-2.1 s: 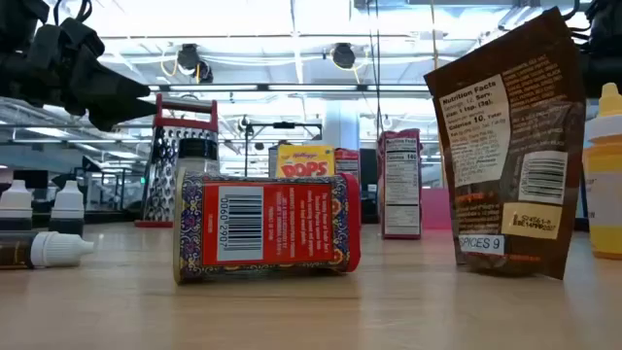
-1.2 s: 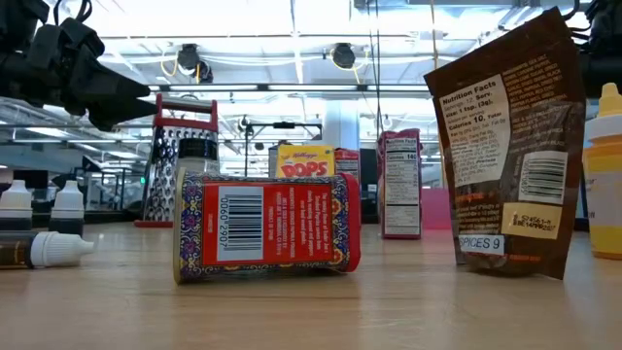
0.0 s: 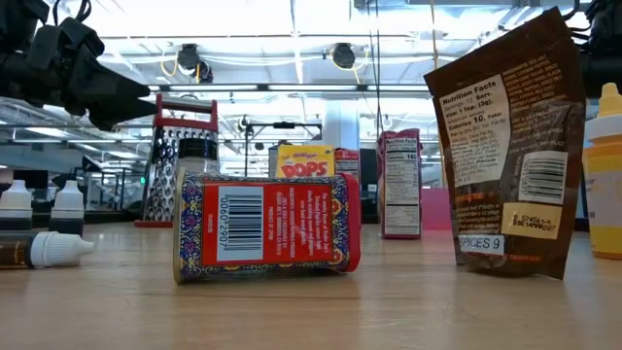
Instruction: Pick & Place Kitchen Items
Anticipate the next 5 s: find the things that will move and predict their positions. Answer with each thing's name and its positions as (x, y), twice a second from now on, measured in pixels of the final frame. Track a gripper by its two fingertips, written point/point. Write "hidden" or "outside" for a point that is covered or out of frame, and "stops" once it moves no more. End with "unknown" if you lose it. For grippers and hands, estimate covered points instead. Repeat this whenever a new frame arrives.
dark bottle with white label: hidden hidden hidden hidden hidden hidden hidden hidden hidden (420, 81) (384, 61)
robot's left gripper: (161, 108)/(151, 92) (161, 104)/(151, 96) (161, 104)/(151, 93) (161, 105)/(152, 93) (161, 105)/(152, 93) (162, 106)/(153, 94) (162, 106)/(153, 94) (162, 106)/(153, 94) (163, 95)/(157, 75) (181, 78)/(173, 53) (222, 71)/(219, 46)
robot's right gripper: (454, 92)/(455, 98) (455, 87)/(455, 93) (449, 93)/(448, 100) (466, 89)/(462, 96) (508, 102)/(497, 118) (526, 138)/(515, 152) (530, 172)/(521, 182) (524, 174)/(518, 182) (471, 93)/(467, 106) (414, 49)/(411, 63) (383, 31)/(381, 46)

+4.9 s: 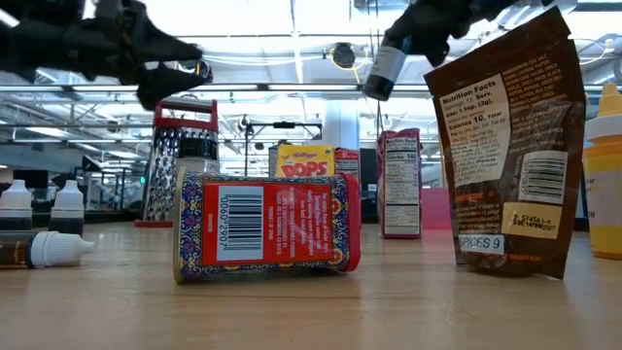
dark bottle with white label: (388, 65) (370, 44) (373, 28) (377, 19) (361, 21) (315, 24) hidden hidden hidden hidden (1, 36)
robot's left gripper: (211, 76)/(207, 51) (287, 54)/(286, 29) (355, 37)/(356, 8) (384, 31)/(386, 10) (384, 24)/(384, 13) (325, 54)/(326, 44) (214, 8)/outside outside outside outside outside
robot's right gripper: (386, 35)/(384, 48) (373, 10)/(371, 27) outside/(374, 6) outside/(375, 2) outside outside outside/(419, 16) outside/(420, 17) outside/(420, 18) (425, 5)/(414, 25) (417, 5)/(407, 25)

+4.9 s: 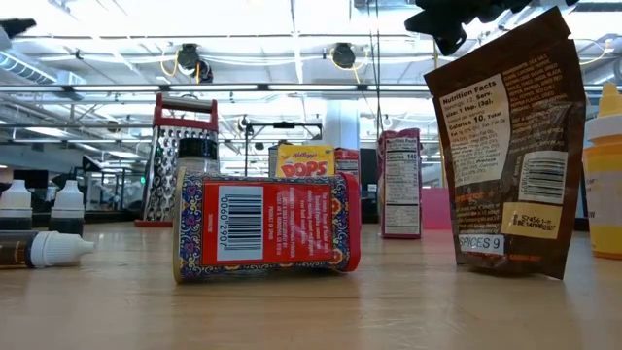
dark dropper bottle with white cap: (67, 217) (67, 217) (67, 217) (67, 217) (67, 217) (67, 217) (67, 217) (67, 217) (81, 216) (115, 214) hidden
dark dropper bottle with white cap: (15, 218) (15, 218) (15, 218) (15, 218) (15, 218) (15, 218) (15, 218) (15, 218) (31, 220) (72, 226) hidden
robot's left gripper: outside outside outside outside outside outside outside (47, 170)/(15, 158) (34, 206)/outside (15, 214)/(8, 214) (27, 209)/(18, 209)

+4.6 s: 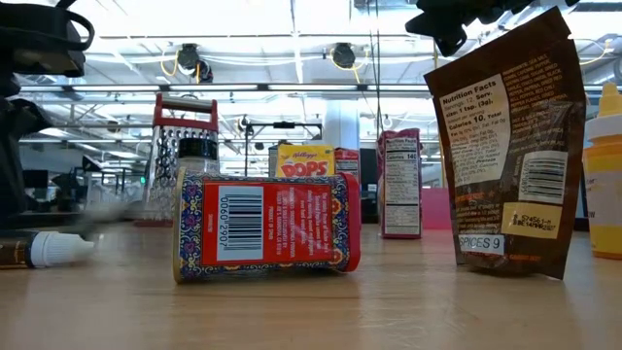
robot's left gripper: (15, 213)/(14, 213) (32, 208)/(23, 208) (64, 206)/(59, 205) (69, 204)/(64, 203) (73, 202)/(69, 201) (73, 202)/(69, 201) (73, 202)/(69, 202) (73, 202)/(69, 202) (79, 197)/(75, 195) (160, 129)/(159, 123) (282, 3)/outside
robot's right gripper: (418, 6)/(408, 26) (419, 8)/(408, 28) (458, 99)/(452, 109) (488, 168)/(482, 169) (486, 189)/(495, 192) (491, 217)/(504, 218) (481, 229)/(496, 231) (494, 235)/(497, 236) (479, 200)/(481, 201) (427, 85)/(427, 90) outside

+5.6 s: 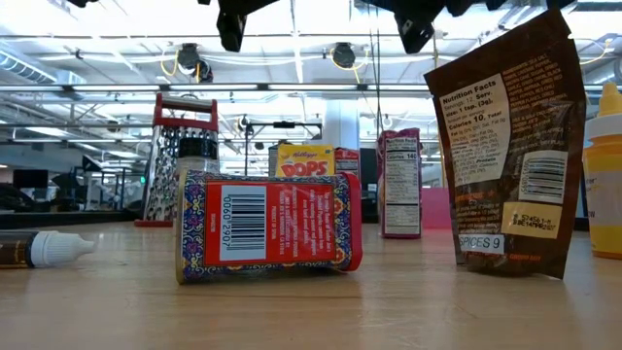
robot's right gripper: outside outside outside outside outside outside outside/(351, 11) outside/(374, 11) stops

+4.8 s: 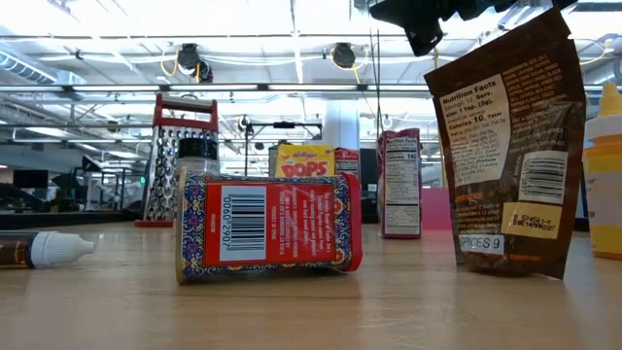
brown spice pouch: (509, 151) (509, 151) (509, 151) (509, 151) (509, 151) (509, 151) (508, 151) (476, 156) (459, 158) (442, 160) (494, 91)
robot's left gripper: outside outside (93, 62)/(78, 30) (185, 58)/(181, 34) (190, 60)/(186, 37) stops
robot's right gripper: outside/(375, 12) outside/(375, 12) (408, 27)/(394, 51) outside/(466, 20) outside/(510, 46) (602, 43)/(545, 99) (586, 38)/(534, 93) (518, 95)/(491, 130) (508, 115)/(498, 130) (470, 93)/(470, 93) (474, 40)/(474, 40)

